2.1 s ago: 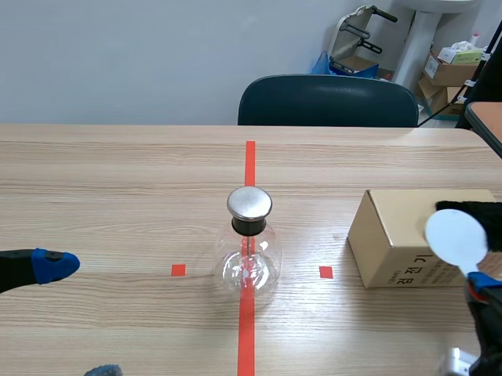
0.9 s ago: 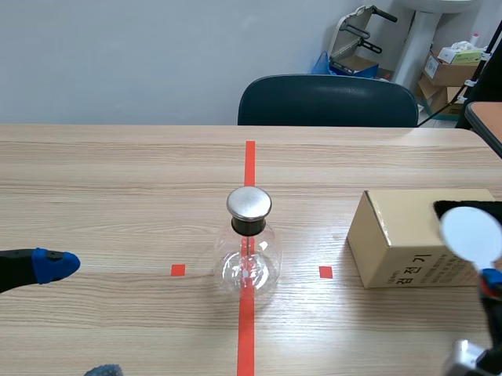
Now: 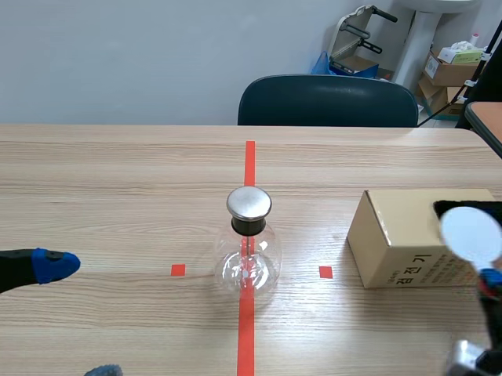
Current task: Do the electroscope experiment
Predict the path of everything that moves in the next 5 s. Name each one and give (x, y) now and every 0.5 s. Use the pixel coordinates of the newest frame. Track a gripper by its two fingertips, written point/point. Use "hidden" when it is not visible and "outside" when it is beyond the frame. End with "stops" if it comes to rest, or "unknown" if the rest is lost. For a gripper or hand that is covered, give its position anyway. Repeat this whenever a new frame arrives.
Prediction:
white round plastic paddle: (473, 237) (462, 240) (485, 236) (496, 235) (490, 232) (487, 191) (468, 125) (405, 132) (371, 140) (364, 152) (367, 161)
robot's left gripper: (75, 269)/(112, 361) (75, 269)/(112, 361) (75, 269)/(112, 361) (75, 269)/(112, 361) (75, 269)/(112, 361) (99, 287)/(101, 291) (150, 292)/(150, 292) (170, 296)/(170, 296) (195, 293)/(195, 293) stops
robot's right gripper: (481, 285)/(482, 284) (473, 286)/(473, 285) (488, 285)/(489, 284) outside outside outside (481, 158)/(482, 157) (410, 171)/(411, 170) (373, 171)/(373, 170) (374, 183)/(375, 182) (371, 199)/(371, 198)

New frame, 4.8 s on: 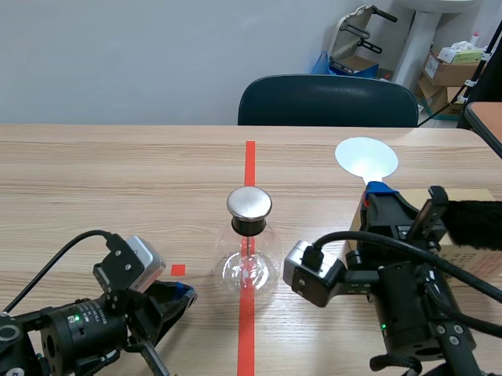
white round plastic paddle: (367, 161) (366, 161) (366, 161) (366, 161) (366, 161) (366, 161) (367, 162) (368, 164) (348, 167) (297, 173) (262, 192)
robot's right gripper: (371, 194)/(371, 193) (371, 195)/(371, 194) (371, 195)/(371, 194) (371, 195)/(371, 194) (371, 195)/(371, 194) (371, 195)/(371, 194) (371, 195)/(371, 194) (371, 195)/(372, 194) (359, 199)/(360, 198) (307, 208)/(307, 207) (283, 228)/(283, 227)

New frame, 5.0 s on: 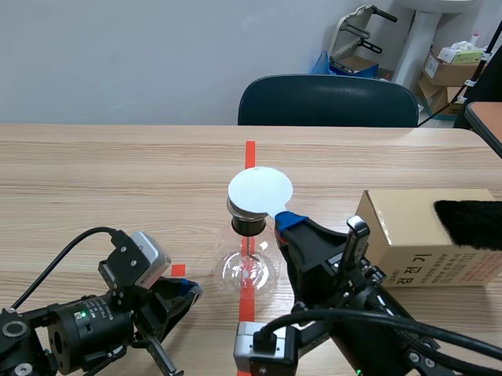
white round plastic paddle: (262, 192) (256, 195) (297, 180) (353, 174) (356, 174) (285, 185) (246, 200) (246, 199) (286, 188) (363, 171) (390, 171)
robot's right gripper: (283, 228)/(283, 227) (278, 230)/(279, 229) (313, 215)/(313, 214) (383, 205)/(383, 204) (379, 205)/(380, 204) (297, 221)/(297, 220) (270, 235)/(270, 234) (270, 235)/(270, 234) (297, 221)/(297, 220) (383, 205)/(383, 204) (392, 205)/(392, 204)

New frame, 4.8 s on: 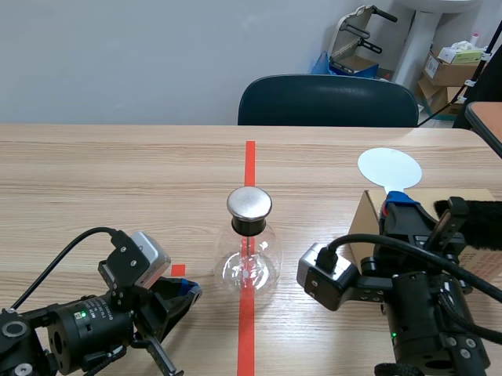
white round plastic paddle: (391, 171) (390, 171) (383, 172) (347, 176) (312, 181) (281, 186) (268, 191) (256, 197) (249, 200) stops
robot's right gripper: (392, 205)/(392, 204) (392, 205)/(392, 204) (392, 205)/(392, 204) (392, 205)/(392, 204) (359, 206)/(359, 205) (291, 224)/(292, 223) (272, 234)/(272, 233) stops

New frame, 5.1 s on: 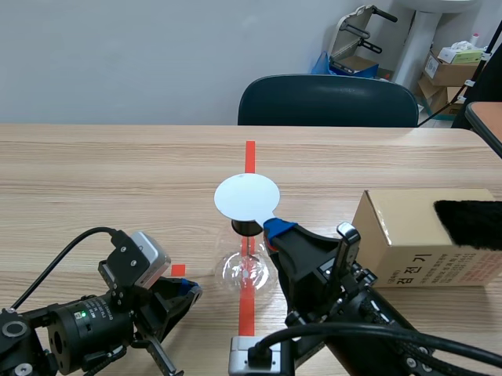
white round plastic paddle: (249, 200) (249, 200) (256, 196) (264, 193) (319, 184) (387, 175) (401, 176) (372, 168) (306, 177) (261, 187) (255, 190)
robot's right gripper: (272, 235)/(272, 234) (272, 235)/(272, 234) (272, 235)/(272, 234) (277, 232)/(277, 231) (350, 208)/(351, 207) (398, 206)/(399, 205) (403, 210)/(403, 210) (377, 202)/(378, 201) (312, 213)/(313, 212) (282, 225)/(283, 225) (278, 228)/(278, 227)

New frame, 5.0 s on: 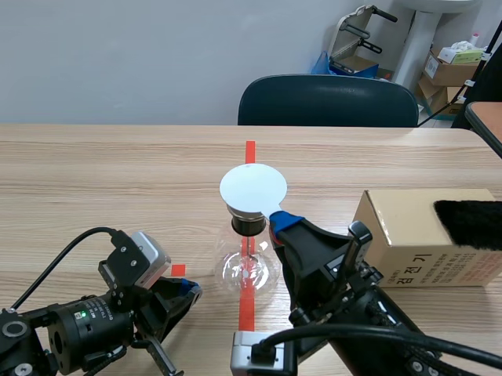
white round plastic paddle: (255, 190) (296, 179) (326, 175) (356, 172) (299, 180) (257, 194) (256, 194) (308, 176) (406, 172) (411, 173) (411, 173)
robot's right gripper: (278, 228)/(278, 227) (314, 216)/(314, 215) (392, 206)/(392, 205) (385, 205)/(386, 204) (312, 216)/(312, 216) (279, 231)/(279, 230) (279, 231)/(279, 230) (320, 214)/(320, 213) (404, 206)/(404, 205) (410, 207)/(410, 206) (410, 207)/(410, 206)

